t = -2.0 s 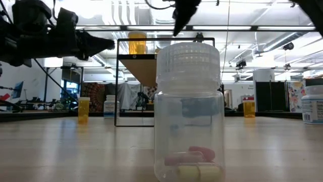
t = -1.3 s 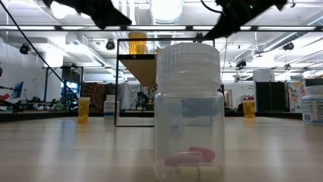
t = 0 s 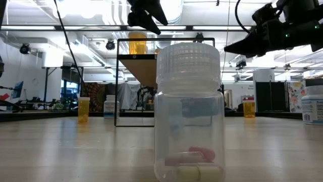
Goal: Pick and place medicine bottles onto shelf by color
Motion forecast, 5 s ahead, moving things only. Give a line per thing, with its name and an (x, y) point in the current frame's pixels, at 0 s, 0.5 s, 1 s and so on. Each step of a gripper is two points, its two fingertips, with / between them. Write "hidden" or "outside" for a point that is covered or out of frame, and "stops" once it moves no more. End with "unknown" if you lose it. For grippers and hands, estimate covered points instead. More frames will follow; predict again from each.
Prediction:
amber pill bottle: (159, 57) (159, 57) (159, 57) (159, 57) (159, 57) (159, 57) (157, 56) (147, 55) (144, 55) stops
robot's left gripper: (160, 34)/(166, 27) (164, 37)/(170, 30) (164, 38)/(170, 31) (162, 42)/(166, 37) (161, 53)/(165, 49) (158, 54)/(160, 53) (158, 52)/(159, 51) (149, 57)/(150, 56) (147, 58)/(149, 57) (145, 59)/(147, 58) (144, 59)/(148, 57)
robot's right gripper: (224, 47)/(224, 47) (224, 49)/(224, 49) (224, 51)/(224, 51) (224, 53)/(224, 53) (224, 53)/(224, 53) (224, 53)/(224, 53) (224, 54)/(224, 54) stops

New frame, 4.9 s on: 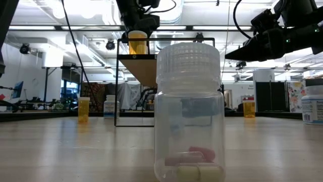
white medicine bottle with blue label: (111, 107) (111, 107) (111, 107) (111, 107) (111, 107) (111, 107) (111, 107) (110, 107) (118, 83) (128, 54) (137, 44)
robot's left gripper: (144, 59)/(147, 58) (144, 52)/(148, 50) (136, 36)/(139, 33) (114, 55)/(114, 55) (110, 77)/(110, 76) (113, 88)/(110, 88) (113, 97)/(109, 97) (112, 99)/(110, 99) (106, 77)/(109, 76) (118, 38)/(124, 34) (134, 43)/(141, 39)
robot's right gripper: (224, 56)/(224, 56) (225, 56)/(225, 56) (225, 58)/(225, 58) (225, 60)/(225, 60) (225, 60)/(225, 60) (224, 65)/(224, 65) stops

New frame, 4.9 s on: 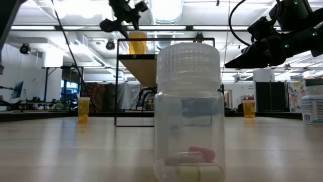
robot's left gripper: (132, 41)/(139, 37) (137, 49)/(145, 46) (139, 55)/(148, 53) (138, 58)/(147, 56) (138, 58)/(148, 55) (138, 58)/(149, 55) (140, 58)/(150, 55) (138, 58)/(153, 54) (132, 41)/(139, 39) (133, 48)/(133, 48) (132, 62)/(132, 62)
robot's right gripper: (224, 65)/(224, 65) (223, 62)/(223, 62) (223, 60)/(223, 60) (223, 59)/(223, 59) (222, 59)/(222, 59) (223, 59)/(223, 59) (223, 60)/(223, 60) (223, 60)/(223, 60) (223, 62)/(223, 62) (225, 74)/(225, 74) (216, 54)/(216, 54)

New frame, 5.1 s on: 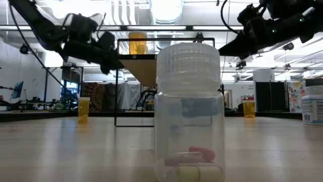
white medicine bottle with blue label: (317, 105) (317, 105) (317, 105) (317, 105) (317, 105) (317, 105) (317, 105) (317, 105) (317, 105) (318, 105) (288, 101)
robot's left gripper: (134, 66)/(134, 66) (141, 66)/(141, 66) (146, 66)/(146, 66) (138, 61)/(138, 61) (125, 51)/(125, 51) (115, 46)/(115, 46) stops
robot's right gripper: (215, 52)/(215, 52) (215, 52)/(215, 52) (216, 54)/(216, 54) (215, 54)/(215, 54) (227, 58)/(228, 59) (268, 62)/(276, 68) (303, 63)/(305, 70) outside/(308, 80) outside/(308, 88) outside/(319, 95) (287, 90)/(297, 92)

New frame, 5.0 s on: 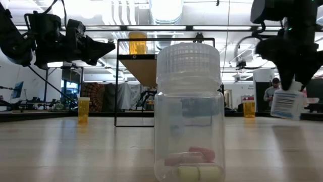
white medicine bottle with blue label: (288, 101) (273, 105) (269, 105) (266, 106) (264, 106) (266, 103) hidden hidden hidden hidden hidden
robot's left gripper: (115, 46)/(115, 46) (115, 50)/(115, 50) (115, 50)/(115, 50) (115, 50)/(115, 50) (115, 50)/(115, 50) (115, 50)/(115, 50) (115, 50)/(115, 50) (115, 50)/(115, 50) (116, 52)/(116, 52) stops
robot's right gripper: (287, 90)/(297, 92) (263, 98)/(279, 100) (253, 87)/(272, 88) (268, 81)/(255, 81) (272, 93)/(258, 93) (268, 96)/(261, 95) (249, 59)/(245, 62) (195, 50)/(196, 52) (172, 59)/(173, 60) (168, 57)/(170, 59) (167, 56)/(169, 58)

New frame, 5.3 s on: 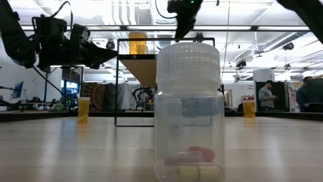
robot's left gripper: (118, 53)/(118, 53) (118, 53)/(118, 53) (118, 52)/(118, 52) (118, 52)/(118, 52) (118, 52)/(118, 52) (118, 52)/(118, 52) (118, 51)/(118, 51) (112, 47)/(112, 47) (103, 54)/(103, 54) (92, 75)/(90, 71) (83, 94)/(79, 90)
robot's right gripper: (176, 42)/(177, 44) (180, 65)/(180, 65) (175, 73)/(175, 73) (175, 65)/(175, 65) (175, 65)/(175, 65) (174, 64)/(174, 64) (183, 47)/(183, 47) (205, 46)/(205, 46) (211, 52)/(211, 52) (212, 54)/(212, 54) (212, 55)/(212, 55)

